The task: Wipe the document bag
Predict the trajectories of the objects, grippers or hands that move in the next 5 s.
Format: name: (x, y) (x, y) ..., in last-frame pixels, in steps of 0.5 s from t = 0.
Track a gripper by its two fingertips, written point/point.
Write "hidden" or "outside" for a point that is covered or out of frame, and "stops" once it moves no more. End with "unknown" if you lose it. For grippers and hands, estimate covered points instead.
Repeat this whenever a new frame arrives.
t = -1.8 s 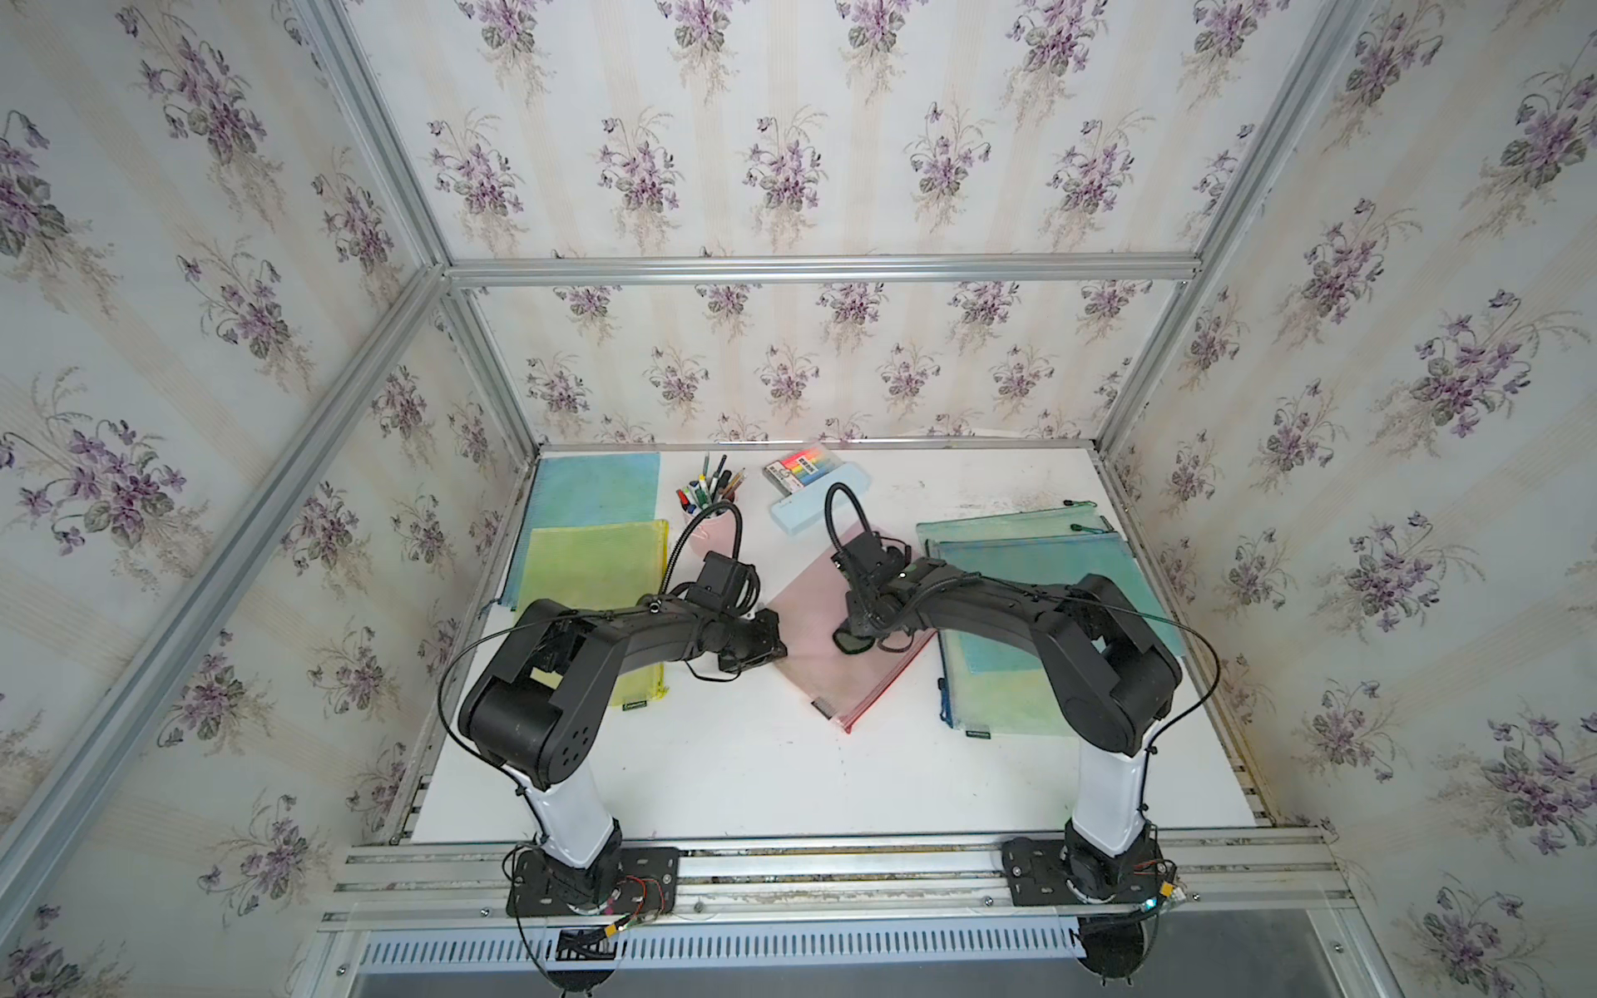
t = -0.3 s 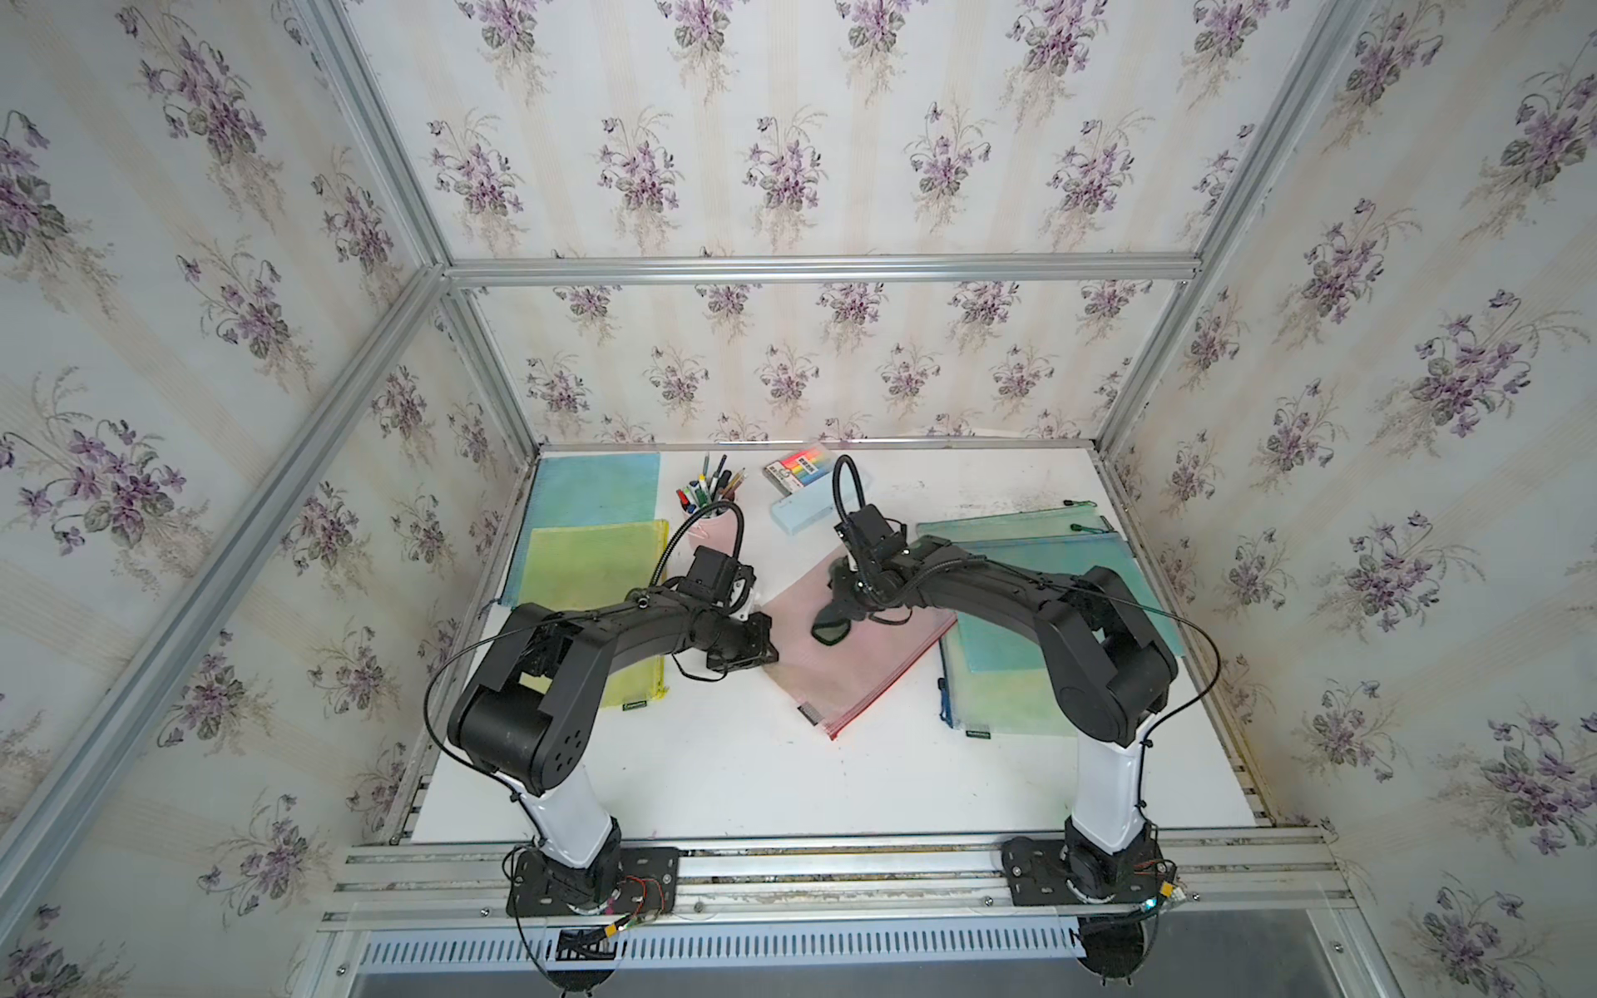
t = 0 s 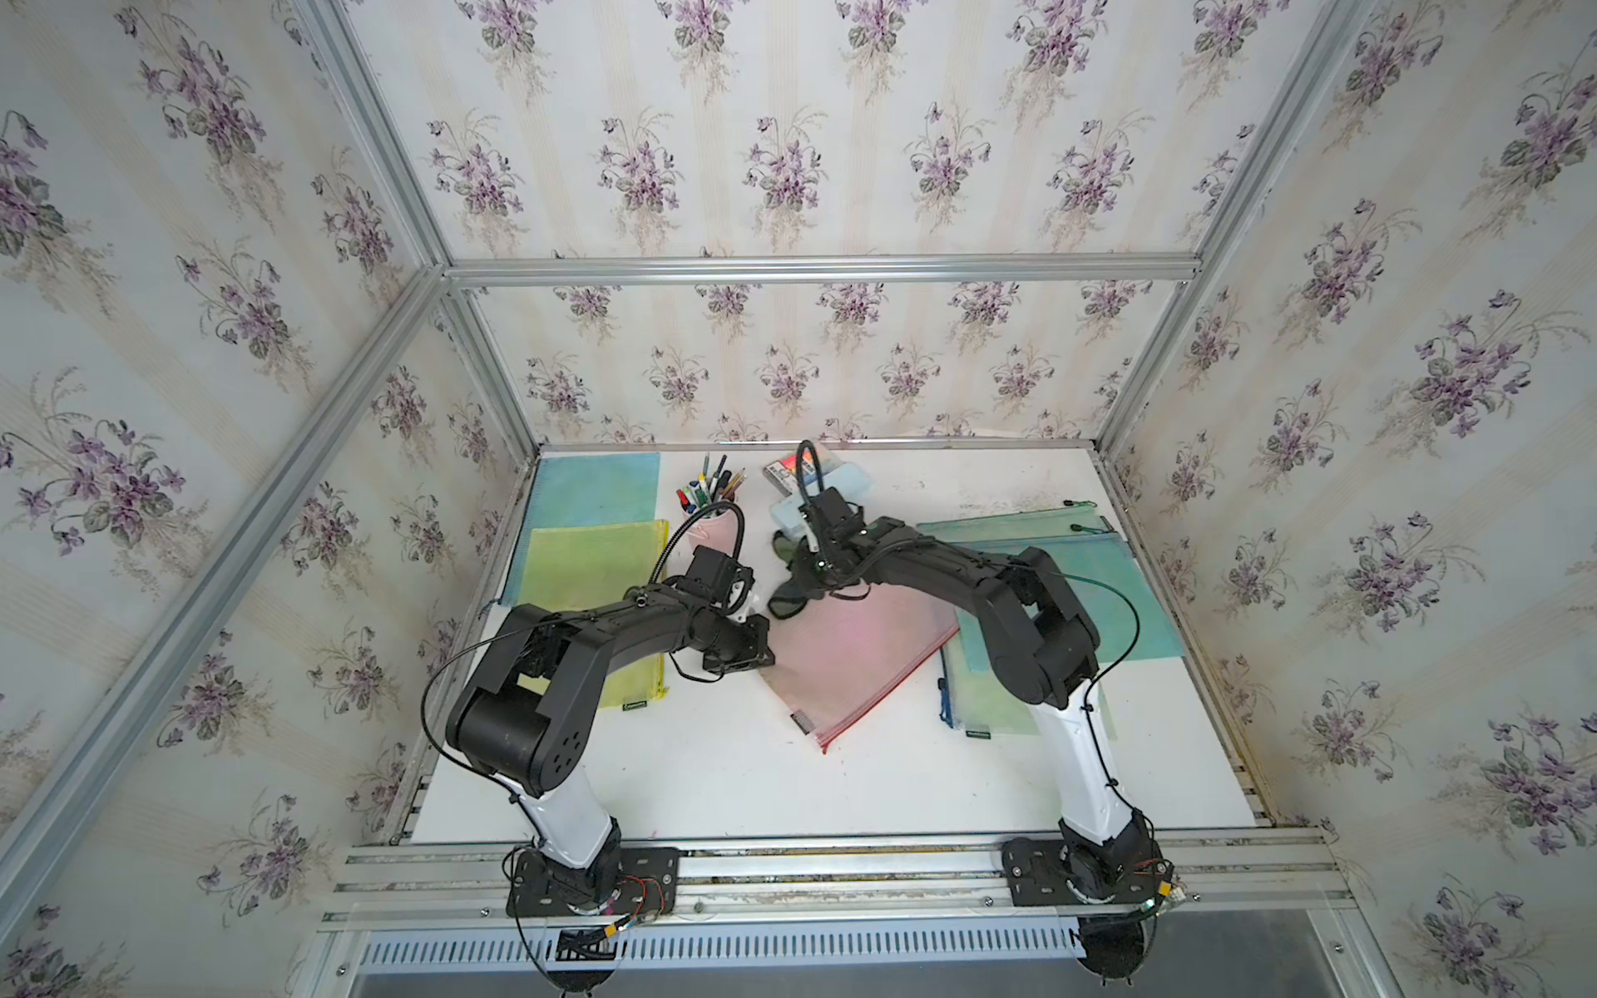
pink document bag with red zipper: (853, 649) (846, 655) (841, 658) (839, 653) (826, 642) (733, 557) (757, 642) (790, 663) (806, 659) stops
dark grey and green wiping cloth: (794, 579) (850, 607) (890, 638) (855, 675) (869, 667) (909, 635) (938, 617) (893, 604) (842, 621) (825, 659) (823, 658)
left gripper: (774, 664)/(771, 656) (760, 659)/(757, 650) (752, 655)/(750, 645) (752, 652)/(749, 643) (747, 642)/(744, 635) (710, 561)/(710, 551) (801, 681)/(807, 671) (799, 696)/(802, 669) (766, 672)/(762, 634) (746, 654)/(754, 619) (746, 628)/(776, 600)
right gripper: (791, 571)/(803, 579) (847, 599)/(860, 605) (888, 630)/(900, 635) (851, 665)/(864, 672) (866, 656)/(878, 664) (910, 627)/(923, 633) (941, 610)/(953, 617) (893, 596)/(905, 604) (840, 613)/(852, 620) (822, 649)/(835, 656) (821, 648)/(833, 655)

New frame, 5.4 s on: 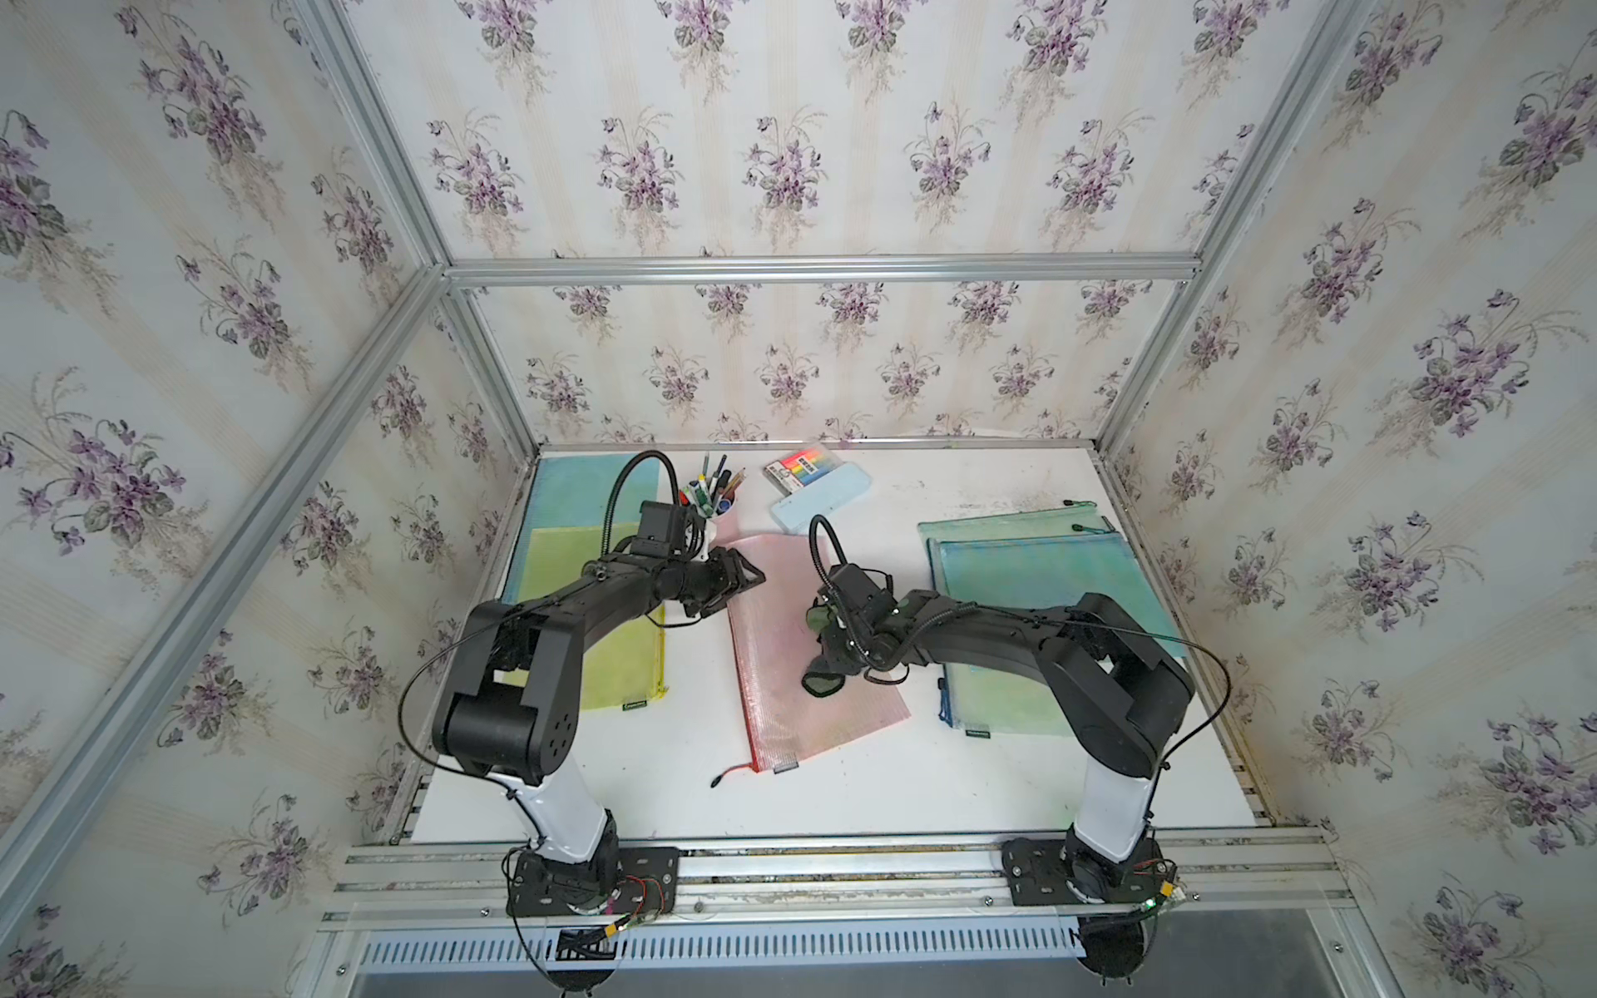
dark grey and green wiping cloth: (823, 656) (819, 650) (800, 637) (820, 609) (801, 596) (782, 583) (785, 582) (810, 604) (819, 645) (816, 702) (879, 696)
left gripper: (746, 591)/(766, 576) (745, 630)/(745, 622) (751, 634)/(751, 626) (760, 634)/(759, 626) stops
right gripper: (821, 646)/(833, 654) (817, 640)/(830, 647) (800, 628)/(812, 635) (819, 601)/(832, 609) (800, 588)/(812, 596) (780, 576)/(793, 583) (782, 575)/(795, 583) (807, 599)/(819, 607) (813, 642)/(826, 650) (810, 696)/(822, 706) (874, 688)/(886, 698)

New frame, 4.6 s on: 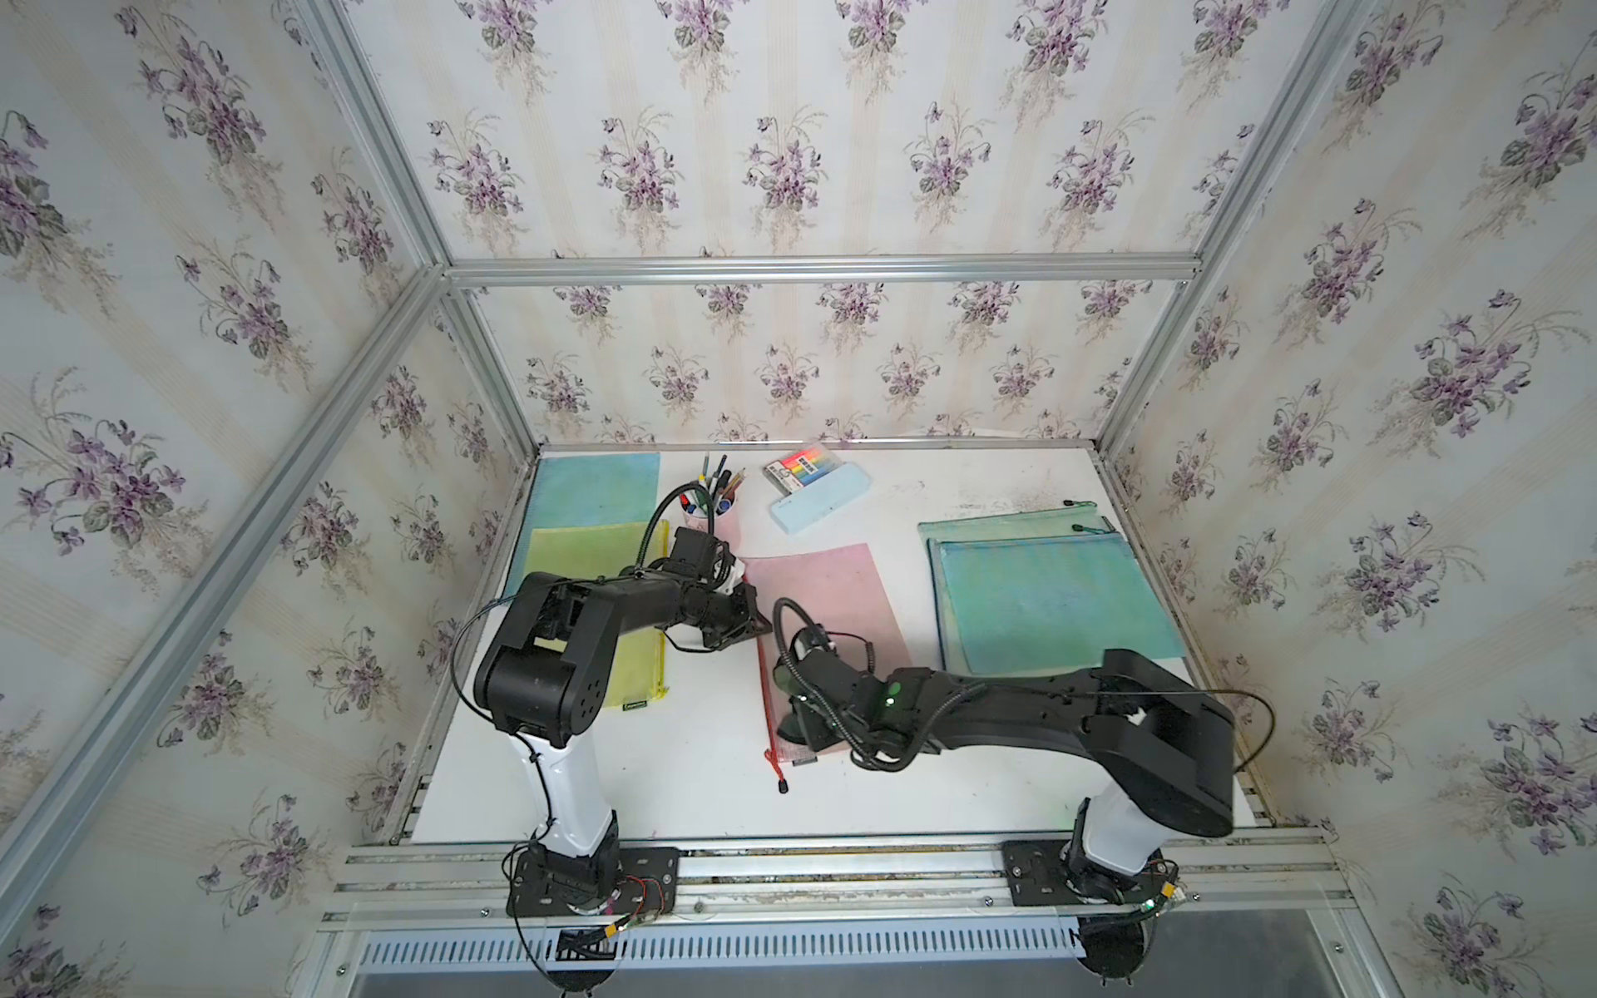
pink document bag with red zipper: (831, 649) (829, 651) (744, 669) (669, 654) (647, 625) (637, 614) stops
light green document bag with blue zipper: (1021, 639) (1021, 639) (1021, 639) (1021, 639) (1021, 639) (1021, 639) (1021, 639) (1016, 638) (1007, 637) (999, 636) (918, 666)
dark grey and green wiping cloth: (801, 714) (898, 691) (871, 634) (838, 581) (847, 560) (912, 530) (991, 564) (1009, 599) (998, 603) (991, 606) (1003, 600)
left gripper: (771, 631)/(769, 624) (764, 626)/(761, 619) (704, 621)/(704, 611) (616, 599)/(616, 589) (604, 567)/(606, 557) (612, 533)/(622, 512) (749, 561)/(755, 529) (859, 606)/(858, 578) (902, 635)/(900, 617) (928, 655)/(926, 645) (855, 670)/(857, 660)
right gripper: (796, 706)/(808, 716) (893, 684)/(906, 694) (871, 629)/(883, 636) (838, 576)/(851, 584) (847, 555)/(860, 562) (914, 525)/(926, 533) (990, 559)/(1003, 565) (1007, 594)/(1020, 600) (998, 598)/(1010, 605) (991, 601)/(1003, 609) (1003, 595)/(1015, 603)

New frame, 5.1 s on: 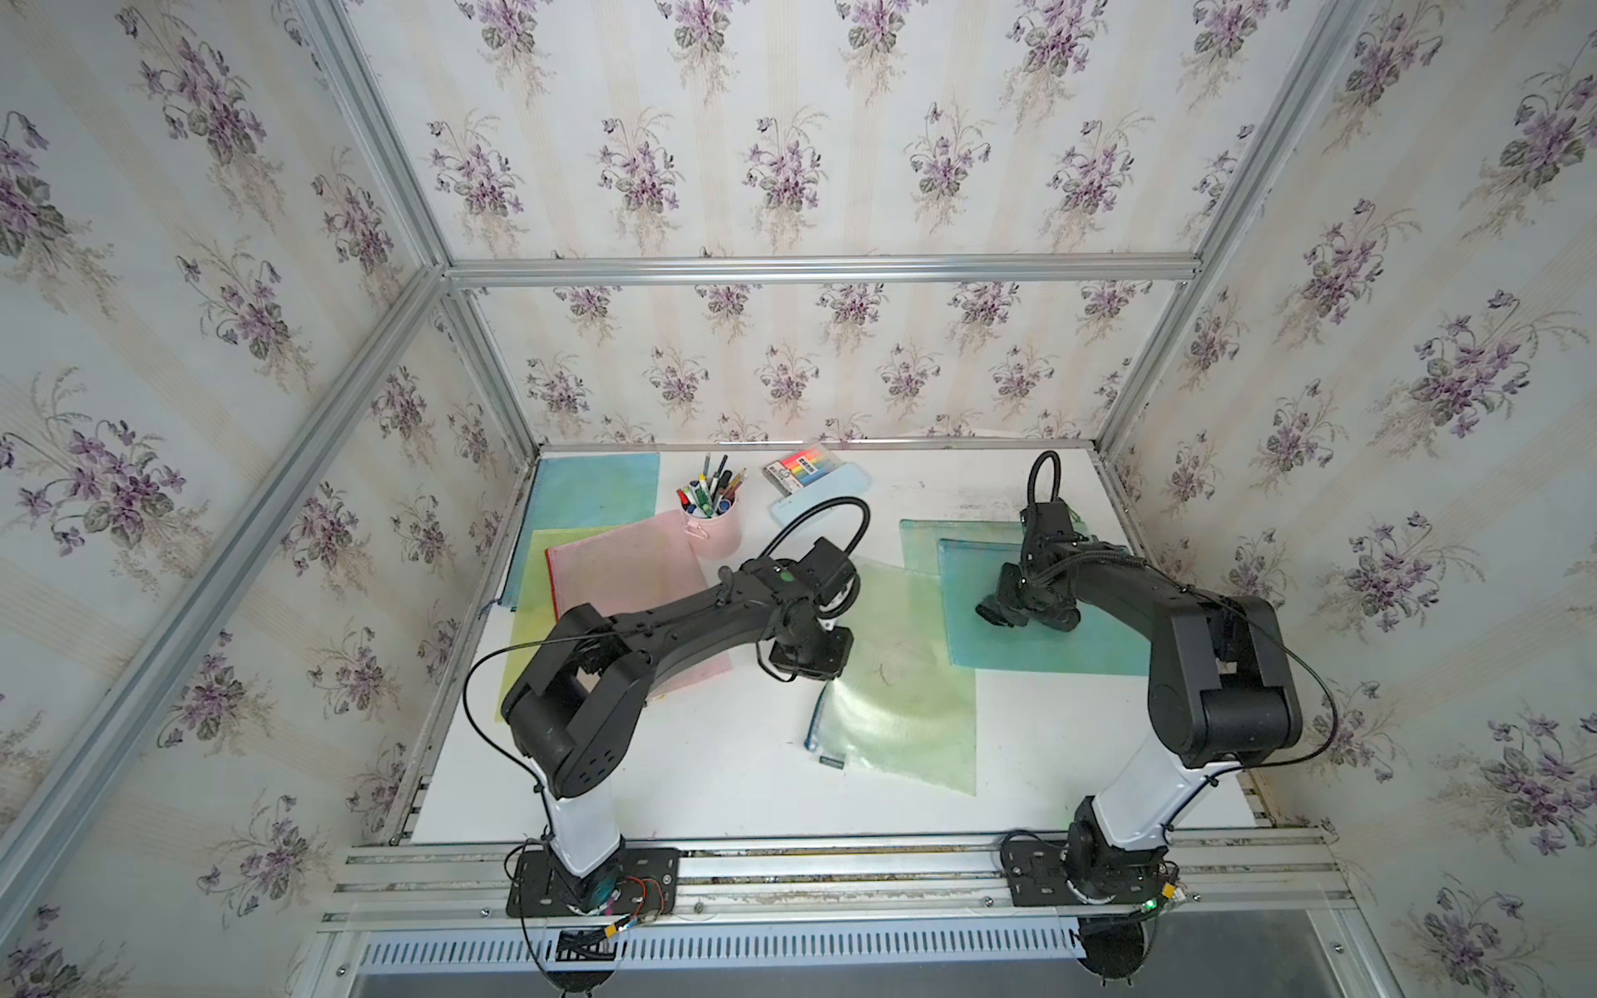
light green document bag with blue zipper: (898, 674) (873, 672) (867, 670) stops
dark grey and green wiping cloth: (1006, 599) (883, 638) (852, 649) (854, 649) (854, 650) (845, 657) (854, 646) (836, 671) (888, 693) (907, 721) (878, 689)
left gripper: (838, 674)/(841, 664) (803, 689)/(804, 679) stops
right gripper: (1006, 594)/(1018, 601) (879, 633)/(892, 641) (849, 643)/(861, 650) (853, 642)/(865, 649) (851, 644)/(864, 652) (828, 660)/(841, 668) (832, 655)/(845, 663) (821, 671)/(833, 679) (881, 686)/(893, 693) (900, 713)/(912, 721) (873, 679)/(886, 687)

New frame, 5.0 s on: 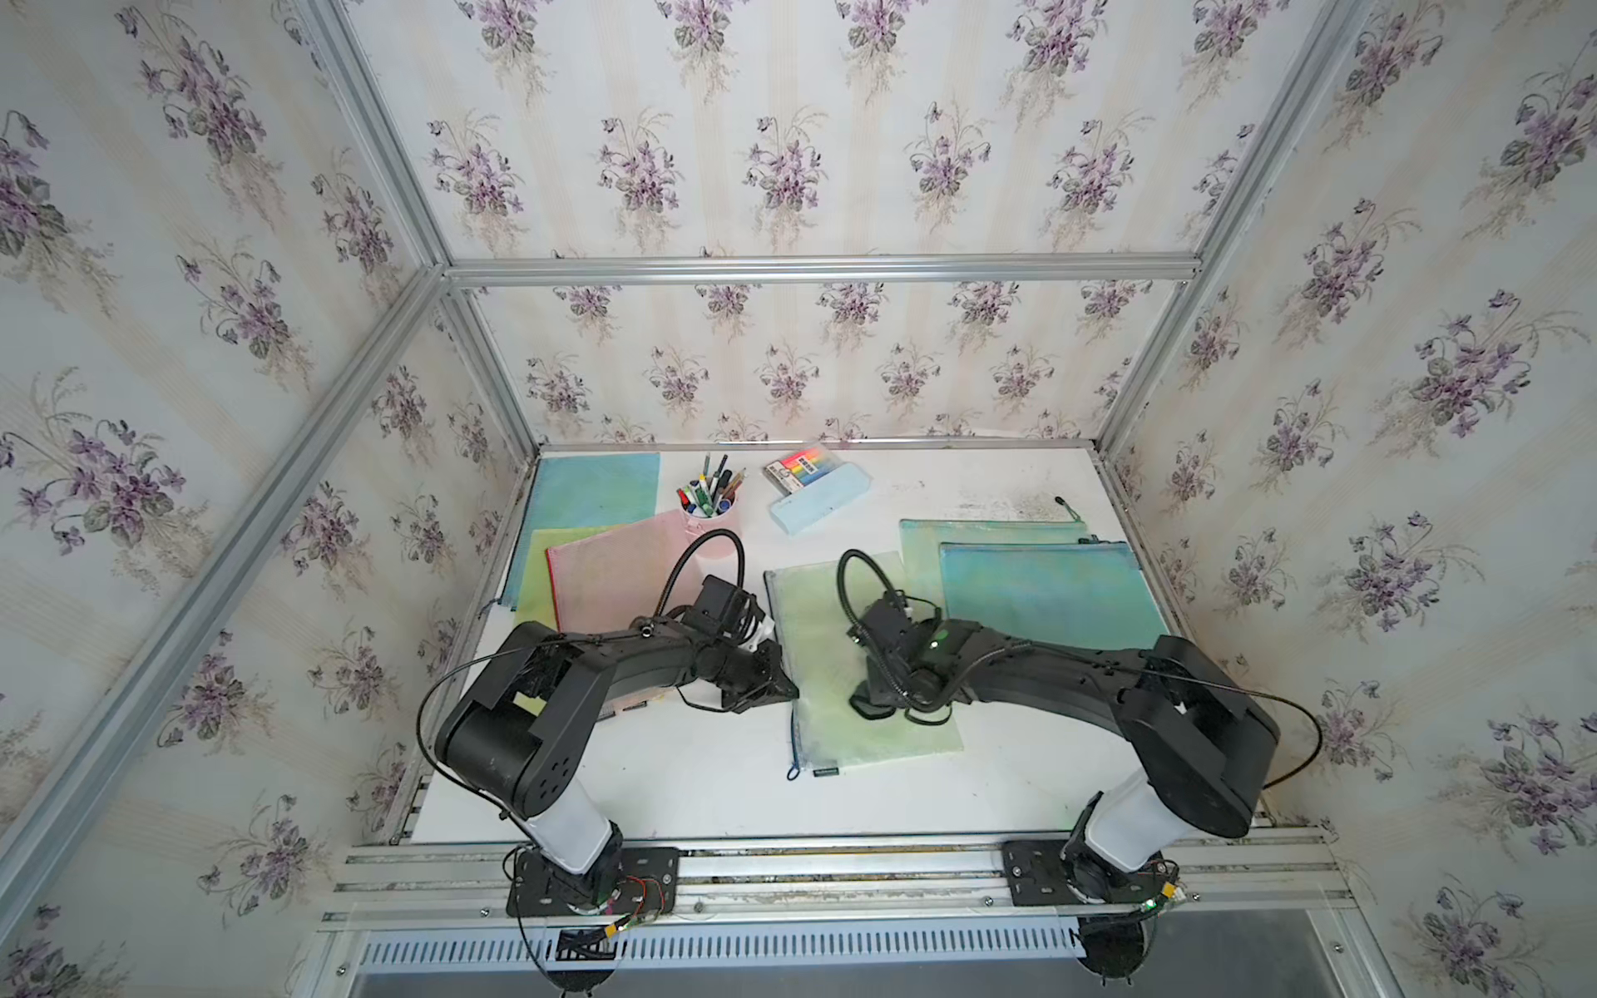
light green document bag with blue zipper: (861, 659) (859, 661) (863, 659) (868, 659) (858, 663) (822, 661) (783, 659) (745, 655) (734, 637) (759, 626) (789, 651)
dark grey and green wiping cloth: (876, 686) (808, 679) (800, 641) (788, 619) (844, 584) (874, 593) (898, 609) (922, 624) (933, 624) (954, 615) (962, 602)
left gripper: (798, 696)/(796, 689) (794, 701)/(791, 694) (800, 703)/(798, 696) (801, 706)/(798, 698) (792, 697)/(792, 690) (772, 681)/(776, 674) (751, 663)/(758, 657) (733, 646)/(743, 641) (755, 643)/(765, 638) (818, 660)/(829, 657) (845, 663)/(870, 663)
right gripper: (871, 676)/(883, 684) (801, 669)/(813, 676) (794, 633)/(807, 641) (783, 611)/(795, 619) (842, 576)/(854, 584) (873, 585)/(885, 593) (897, 601)/(910, 609) (922, 616)/(934, 624) (934, 615)/(947, 622) (956, 608)/(969, 615) (963, 594)/(976, 602)

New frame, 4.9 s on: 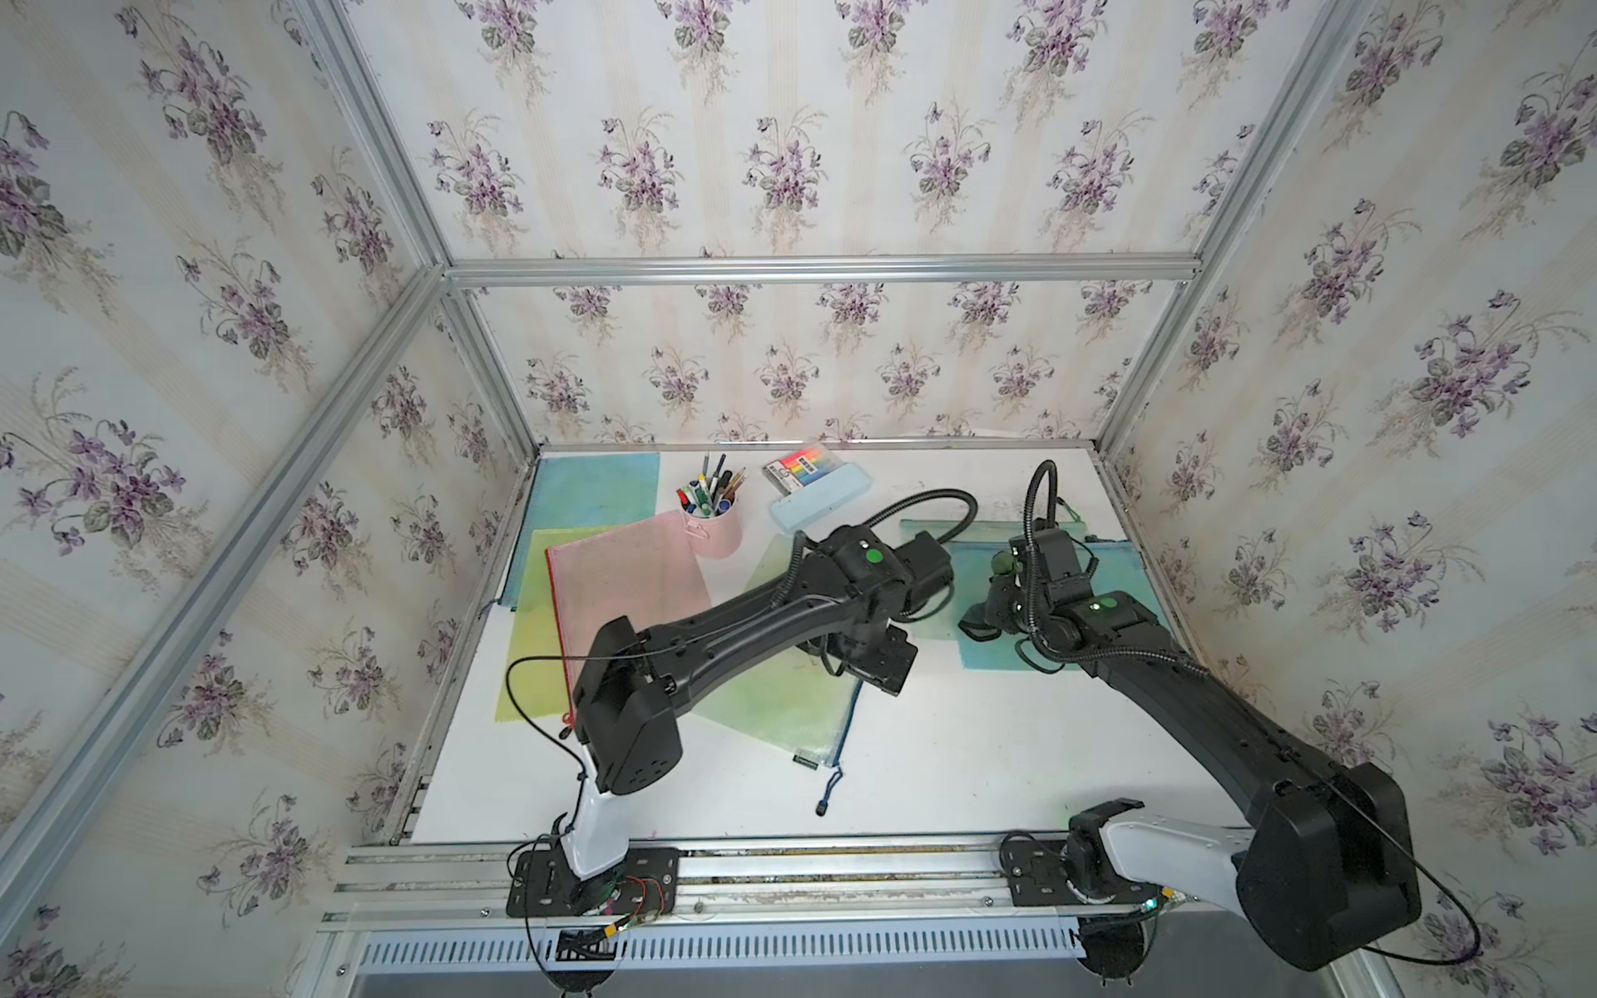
light green document bag with blue zipper: (789, 651) (789, 651) (789, 651) (789, 651) (789, 651) (855, 662) (877, 668) stops
dark grey and green wiping cloth: (988, 606) (888, 591) (853, 604) (853, 605) (853, 606) (878, 610) (886, 611) (882, 611) (881, 609) (846, 616) (839, 654)
left gripper: (863, 679)/(896, 691) (794, 621)/(798, 584) (786, 611)/(791, 579) (780, 609)/(787, 576) (774, 606)/(783, 574) (800, 626)/(830, 604) (800, 625)/(845, 605) (782, 609)/(840, 585) (776, 636)/(823, 619) (798, 626)/(811, 619) (798, 628)/(804, 621)
right gripper: (991, 599)/(1003, 606) (888, 581)/(901, 589) (851, 596)/(863, 604) (851, 598)/(863, 605) (851, 599)/(863, 606) (874, 602)/(886, 608) (881, 604)/(893, 609) (877, 604)/(889, 609) (876, 601)/(888, 606) (841, 606)/(853, 614) (836, 644)/(848, 651)

